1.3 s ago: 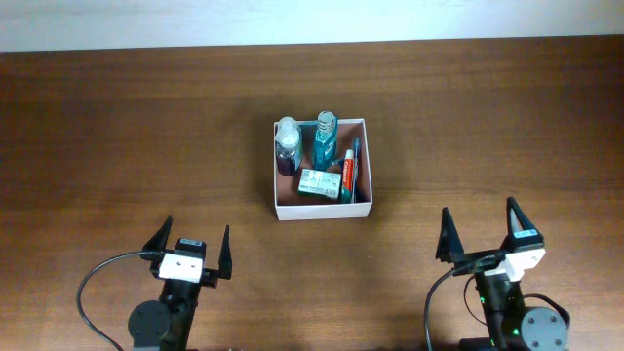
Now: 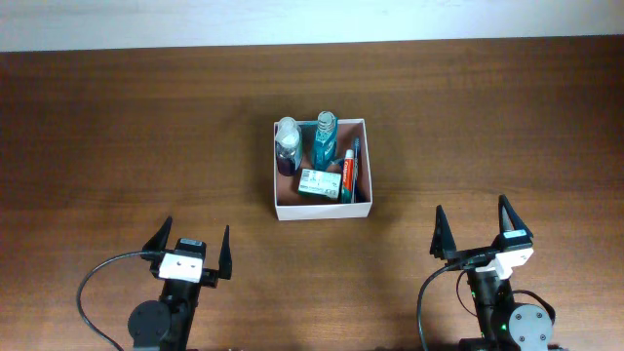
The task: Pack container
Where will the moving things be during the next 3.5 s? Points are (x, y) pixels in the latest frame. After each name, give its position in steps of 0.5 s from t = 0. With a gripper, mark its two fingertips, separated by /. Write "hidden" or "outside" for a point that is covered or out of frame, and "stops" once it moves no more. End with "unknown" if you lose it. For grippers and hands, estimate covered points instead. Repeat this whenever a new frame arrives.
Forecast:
robot's right gripper: (441, 206)/(495, 197) (442, 205)/(498, 196) (433, 212)/(483, 204) (429, 217)/(478, 210) stops

